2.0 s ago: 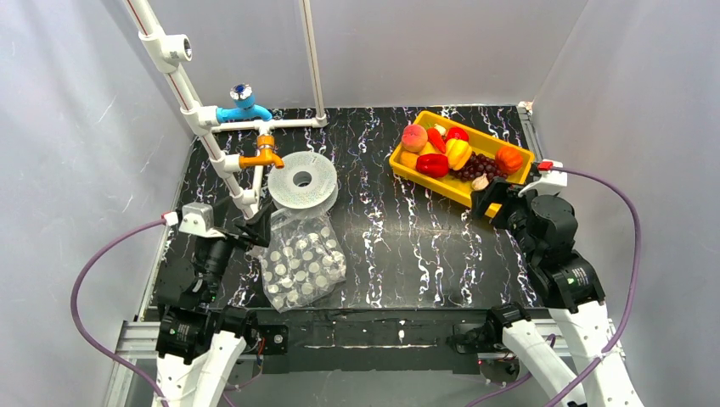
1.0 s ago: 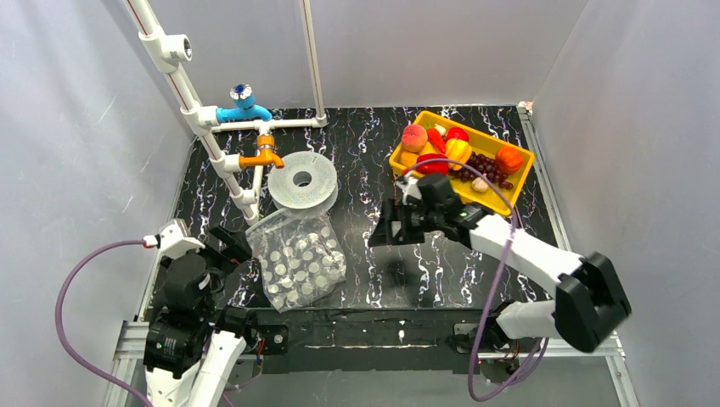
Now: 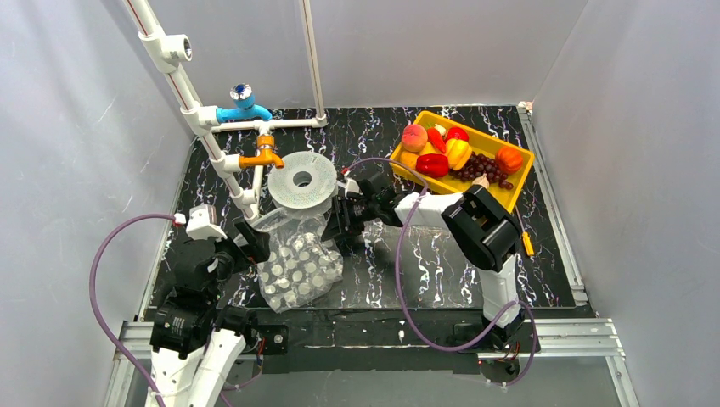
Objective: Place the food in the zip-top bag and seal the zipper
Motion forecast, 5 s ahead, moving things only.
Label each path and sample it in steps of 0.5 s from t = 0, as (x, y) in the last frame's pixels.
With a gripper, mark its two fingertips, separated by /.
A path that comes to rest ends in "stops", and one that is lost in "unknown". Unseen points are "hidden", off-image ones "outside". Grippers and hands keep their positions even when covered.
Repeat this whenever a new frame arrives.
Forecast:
clear dotted zip-top bag: (295, 257) (291, 259) (289, 260) (288, 261) (285, 264) (297, 268) (333, 259) (353, 244) (338, 247) (331, 251) (326, 255)
robot's left gripper: (233, 241)/(265, 234) (234, 241)/(267, 234) (238, 241)/(271, 234) (244, 241)/(276, 236) (244, 241)/(277, 236) (245, 241)/(277, 236) (274, 248)/(301, 237) (312, 255)/(319, 224) (309, 258)/(307, 219) (301, 244)/(299, 204) (298, 252)/(298, 228)
robot's right gripper: (321, 239)/(331, 239) (335, 249)/(335, 249) (337, 247)/(345, 246) (306, 233)/(318, 233) (301, 234)/(309, 235) (319, 247)/(319, 247) (361, 244)/(361, 244) (377, 234)/(377, 234) (359, 241)/(359, 241) (349, 253)/(349, 253) (345, 254)/(345, 254)

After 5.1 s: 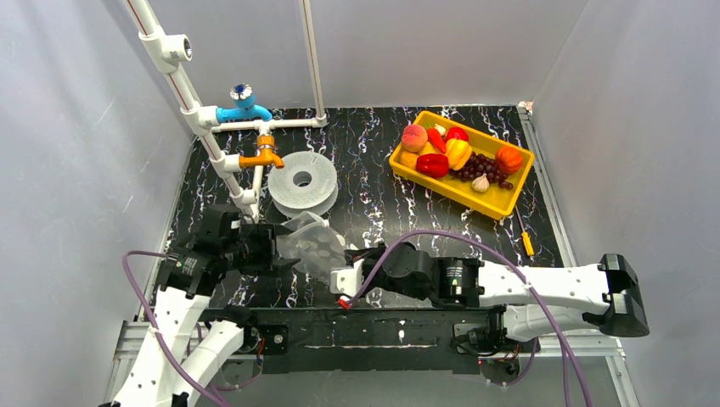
clear dotted zip-top bag: (325, 255) (314, 236) (287, 241) (292, 246) (296, 247) (300, 247) (300, 247) (300, 248) (299, 248) (301, 250) (307, 250)
robot's left gripper: (299, 257)/(299, 235) (301, 232)/(301, 232) (275, 235)/(275, 235) (292, 243)/(292, 243) (307, 247)/(307, 247) (307, 249)/(307, 249) (305, 250)/(305, 250) (305, 251)/(305, 251) (304, 250)/(304, 250) (302, 250)/(302, 250) (288, 254)/(301, 252)
robot's right gripper: (344, 254)/(344, 254) (340, 267)/(347, 237) (353, 267)/(376, 241) (307, 241)/(331, 234) (314, 250)/(325, 246) (307, 249)/(310, 249) (307, 240)/(310, 239) (303, 243)/(311, 241) (299, 247)/(303, 246) (298, 246)/(299, 246) (313, 237)/(313, 237)

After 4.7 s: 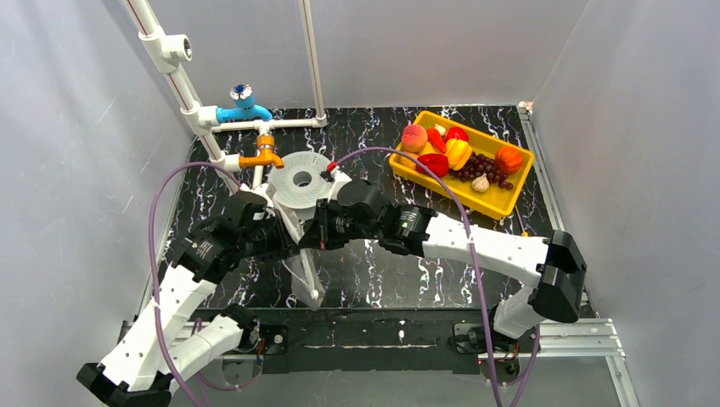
clear dotted zip-top bag: (302, 251) (310, 249) (309, 245) (315, 241) (326, 242) stops
robot's left gripper: (300, 250)/(300, 250) (285, 254)/(303, 251) (292, 247)/(293, 246) (278, 244)/(278, 244) (300, 239)/(300, 239) (309, 235)/(309, 235) stops
robot's right gripper: (301, 244)/(301, 244) (324, 240)/(324, 240) (324, 240)/(324, 240) (349, 231)/(349, 231) (353, 235)/(355, 234) (349, 235)/(366, 225) (394, 187)/(420, 182) (460, 174)/(490, 187) (472, 182)/(496, 195) (475, 180)/(496, 191) (472, 179)/(491, 188)

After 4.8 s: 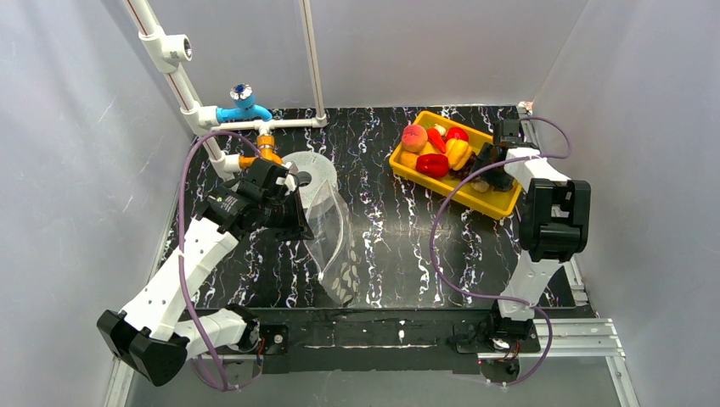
garlic bulb: (480, 183) (484, 181) (473, 184) (401, 204) (343, 220) hidden hidden (327, 277) stops
robot's right gripper: (475, 179)/(495, 189) (473, 180)/(488, 187) (482, 162)/(497, 170) (379, 190)/(393, 186) (330, 243)/(339, 228) (323, 237)/(337, 220) (327, 232)/(345, 212) (333, 230)/(352, 213) (356, 207)/(380, 192) (420, 166)/(452, 169) (429, 165)/(456, 175)

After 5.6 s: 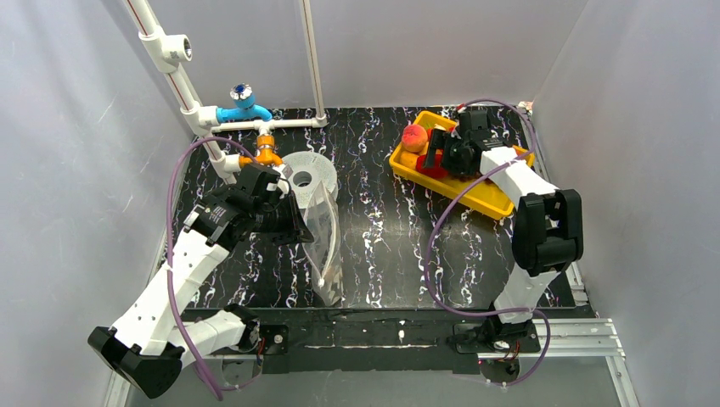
red bell pepper: (432, 164) (431, 164) (429, 163) (429, 163) (429, 163) (428, 164) (429, 165) (430, 167) (439, 168) (385, 194) (334, 213)
robot's right gripper: (423, 165)/(450, 171) (421, 165)/(447, 170) (417, 163)/(444, 167) (415, 167)/(442, 170) (425, 151)/(450, 167) (429, 149)/(444, 174) (426, 156)/(436, 177) (428, 157)/(436, 174) (438, 160)/(450, 176) (391, 184)/(408, 189) (336, 210)/(348, 199)

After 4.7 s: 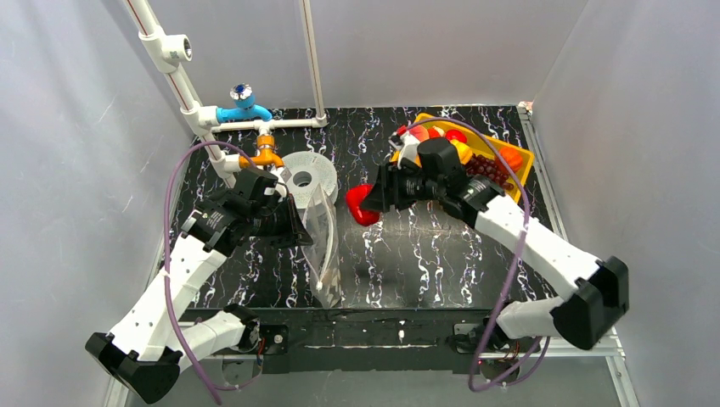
red bell pepper: (363, 205) (319, 217) (326, 223) (332, 226) (326, 250) (325, 253) (324, 254) stops
robot's right gripper: (363, 204)/(378, 200) (320, 221)/(333, 209) (325, 225)/(344, 214) (331, 228)/(351, 216) (326, 229)/(352, 212) (332, 219)/(360, 197) (426, 158)/(461, 161) (475, 167)/(492, 192) (479, 160)/(489, 188) (485, 159)/(491, 187) (481, 166)/(484, 181)

